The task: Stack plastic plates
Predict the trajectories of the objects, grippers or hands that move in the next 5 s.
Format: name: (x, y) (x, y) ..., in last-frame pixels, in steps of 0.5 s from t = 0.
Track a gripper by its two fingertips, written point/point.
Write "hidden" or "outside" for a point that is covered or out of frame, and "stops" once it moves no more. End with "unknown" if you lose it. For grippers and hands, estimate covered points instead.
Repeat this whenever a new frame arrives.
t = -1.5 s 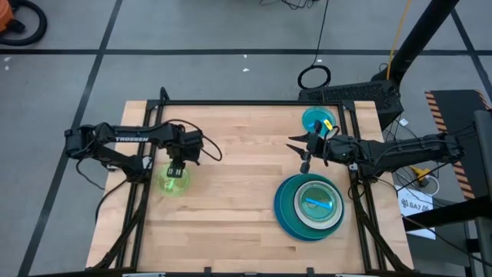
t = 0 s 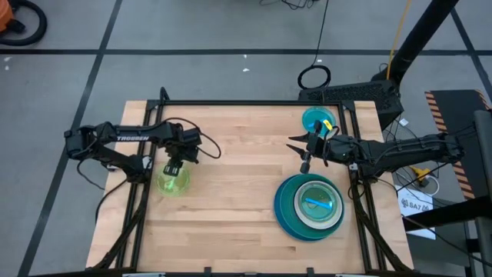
translucent green plate: (173, 180) (173, 180) (173, 180) (173, 180) (173, 180) (173, 180) (174, 178) (180, 175) (192, 172) (205, 168) (222, 164)
robot's left gripper: (183, 158)/(180, 165) (183, 161)/(181, 168) (185, 161)/(182, 168) (185, 163)/(182, 169) (183, 163)/(181, 170) (183, 165)/(181, 169) (186, 164)/(185, 168) (188, 163)/(187, 166) (193, 162)/(193, 162) (206, 153)/(206, 153) (217, 151)/(217, 151)

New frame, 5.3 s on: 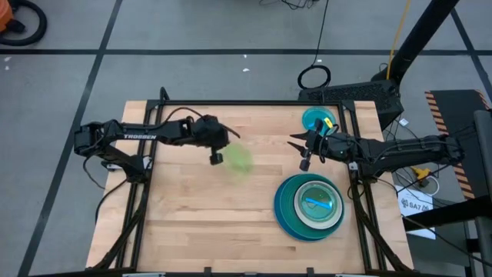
translucent green plate: (237, 158) (256, 142) (256, 133) (256, 124) (257, 121) (259, 119) (259, 118) (259, 118) (258, 118) (264, 122) (276, 151)
robot's left gripper: (228, 144)/(228, 144) (244, 127)/(244, 127) (242, 119)/(242, 119) (240, 114)/(240, 114) (241, 111)/(241, 111) (241, 111)/(241, 111) (241, 110)/(241, 110) (240, 109)/(242, 111) (241, 110)/(246, 117) (226, 111)/(232, 122) (219, 118)/(223, 129)
robot's right gripper: (288, 141)/(290, 136) (284, 134)/(286, 129) (278, 129)/(283, 122) (276, 129)/(281, 121) (275, 127)/(279, 120) (275, 120)/(279, 116) (276, 119)/(278, 117) (277, 118)/(277, 118) (277, 118)/(277, 118) (280, 120)/(281, 120) (289, 138)/(289, 138)

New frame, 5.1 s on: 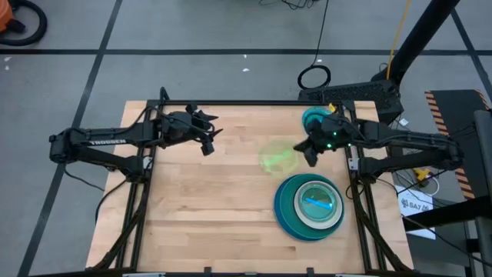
translucent green plate: (278, 158) (313, 195) (317, 201) stops
robot's left gripper: (219, 118)/(223, 129) (218, 118)/(223, 129) (218, 119)/(222, 131) (218, 119)/(222, 131) (218, 119)/(222, 131) (217, 120)/(221, 131) (217, 120)/(221, 132) (216, 117)/(220, 129) (213, 112)/(217, 124) (209, 109)/(214, 120) (208, 108)/(213, 119)
robot's right gripper: (292, 145)/(292, 145) (321, 176)/(321, 176) (324, 186)/(324, 186) (326, 187)/(326, 186) (324, 187)/(327, 185) (326, 188)/(332, 185) (315, 178)/(320, 175) (294, 156)/(300, 153) (290, 139)/(296, 136) (303, 129)/(309, 125) (307, 129)/(313, 125)

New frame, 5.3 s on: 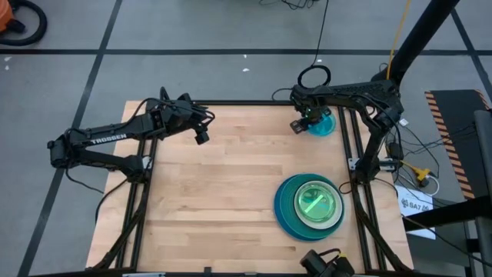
translucent blue plate: (318, 121) (319, 121) (320, 121) (321, 123) (309, 125) (309, 145) (310, 165) (310, 185) (312, 194) (314, 199) (316, 202)
robot's left gripper: (208, 108)/(213, 119) (208, 108)/(213, 119) (208, 108)/(213, 119) (208, 115)/(212, 127) (190, 111)/(195, 123) (186, 111)/(191, 122) (186, 111)/(191, 122) (186, 111)/(191, 122) (187, 119)/(191, 130) (202, 147)/(203, 158) (200, 167)/(201, 179)
robot's right gripper: (306, 130)/(312, 126) (304, 128)/(310, 125) (306, 127)/(307, 126) (308, 129)/(309, 129) (302, 132)/(302, 132) (291, 142)/(291, 142) (281, 164)/(281, 164) (292, 197)/(292, 197) (307, 207)/(308, 207) (307, 207)/(309, 200) (275, 204)/(275, 196)

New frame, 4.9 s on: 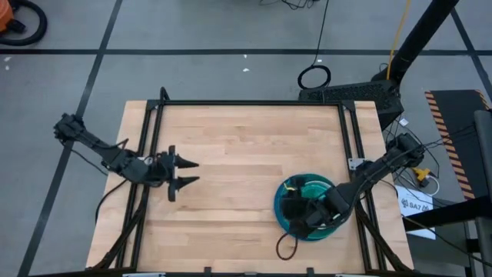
robot's left gripper: (200, 165)/(200, 176) (201, 157)/(202, 169) (191, 148)/(193, 160) (185, 149)/(186, 161) (193, 157)/(193, 168) stops
robot's right gripper: (283, 203)/(284, 195) (257, 185)/(256, 178) (281, 166)/(280, 160) (301, 159)/(301, 153) (311, 157)/(311, 152) (306, 159)/(307, 154) stops

